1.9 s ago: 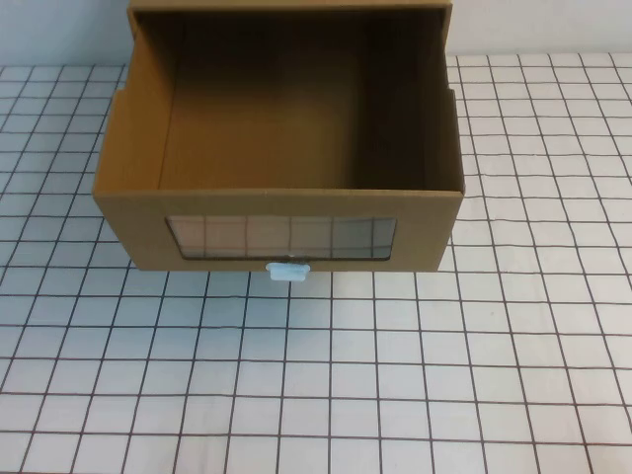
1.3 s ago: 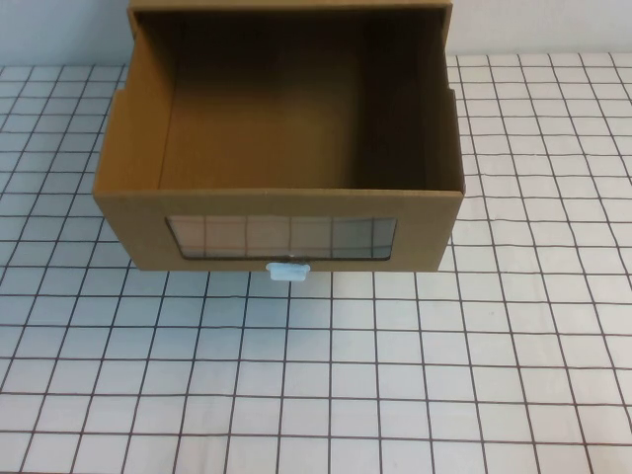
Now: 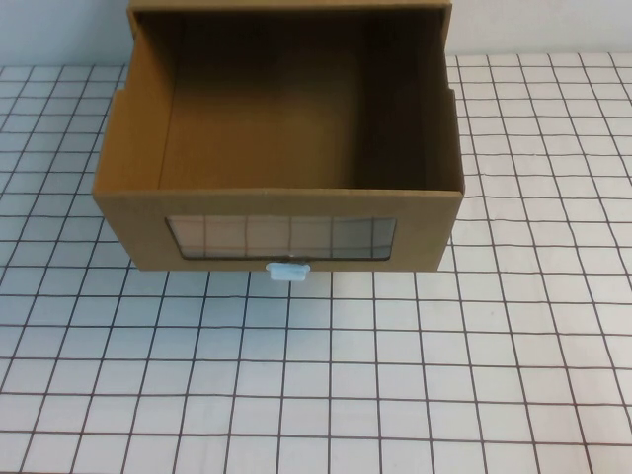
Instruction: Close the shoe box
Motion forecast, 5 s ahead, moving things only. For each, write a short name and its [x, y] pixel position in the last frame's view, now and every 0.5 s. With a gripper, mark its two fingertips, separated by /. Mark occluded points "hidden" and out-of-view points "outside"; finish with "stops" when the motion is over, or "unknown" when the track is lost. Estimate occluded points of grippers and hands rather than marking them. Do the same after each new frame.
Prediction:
brown cardboard shoe box drawer: [282, 144] [282, 144] [282, 144] [282, 144] [282, 144] [282, 144] [282, 144] [282, 144] [283, 142] [286, 125] [291, 100]
robot's right gripper: outside outside outside outside outside outside [472, 126]/[472, 126] [264, 319]/[264, 319] [242, 269]/[242, 268] [239, 181]/[239, 181] [261, 129]/[261, 129]

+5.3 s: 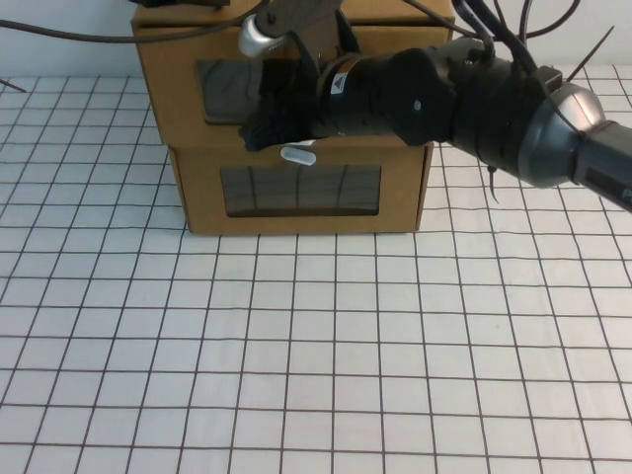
brown cardboard shoe box drawer: [293, 85] [295, 80] [295, 76] [293, 70] [292, 65] stops
robot's left gripper: outside outside outside outside [123, 20]/[124, 20] [8, 231]/[8, 231] outside outside outside outside outside
robot's right gripper: [260, 108]/[260, 108] [277, 99]/[277, 99] [246, 130]/[246, 130] [353, 71]/[353, 71] outside outside outside outside outside outside outside

